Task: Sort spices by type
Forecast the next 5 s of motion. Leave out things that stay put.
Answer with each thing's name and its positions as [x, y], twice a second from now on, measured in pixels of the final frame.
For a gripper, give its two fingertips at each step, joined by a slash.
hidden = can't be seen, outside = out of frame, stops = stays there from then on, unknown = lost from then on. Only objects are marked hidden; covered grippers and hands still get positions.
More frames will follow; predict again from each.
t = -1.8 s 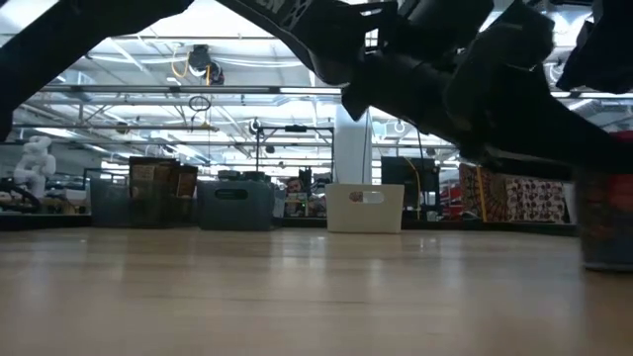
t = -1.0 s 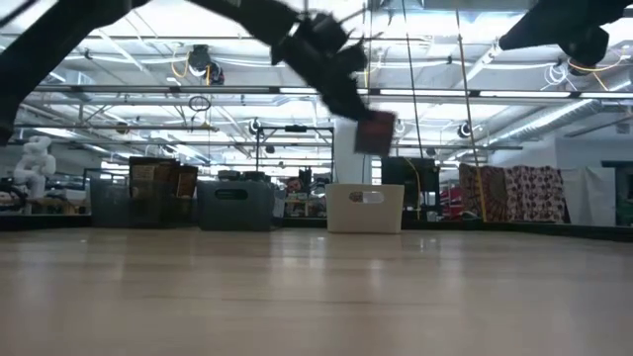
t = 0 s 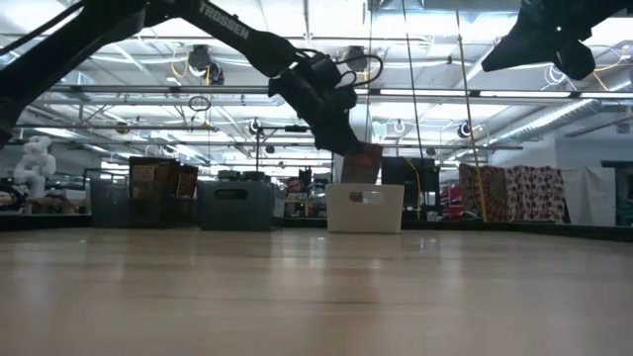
red spice tin: [361, 166] [360, 184] [359, 195] [360, 209] stops
robot's left gripper: [360, 156]/[363, 149] [352, 171]/[357, 166] [353, 184]/[357, 181] [348, 186]/[355, 183] [349, 161]/[357, 157] [361, 84]/[372, 68] [378, 10]/outside outside outside [222, 31]/outside [193, 78]/[195, 46]
robot's right gripper: [483, 68]/[483, 68] [483, 68]/[483, 68] [484, 69]/[484, 69] [484, 70]/[484, 70] [485, 70]/[485, 70] [479, 58]/[479, 58] [466, 37]/[466, 37] outside outside [380, 22]/[380, 22] [398, 18]/[398, 18]

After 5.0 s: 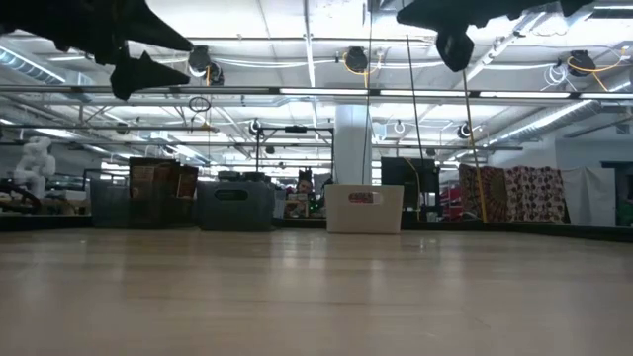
robot's left gripper: [193, 78]/[195, 46] [184, 106]/[185, 76] [183, 106]/[184, 76] [166, 92]/[161, 57] [156, 96]/[152, 64] [167, 117]/[160, 80] stops
robot's right gripper: [398, 18]/[398, 18] [431, 66]/[431, 66] [457, 118]/[457, 118] [465, 118]/[465, 118] [475, 129]/[475, 129] [477, 135]/[477, 135] stops

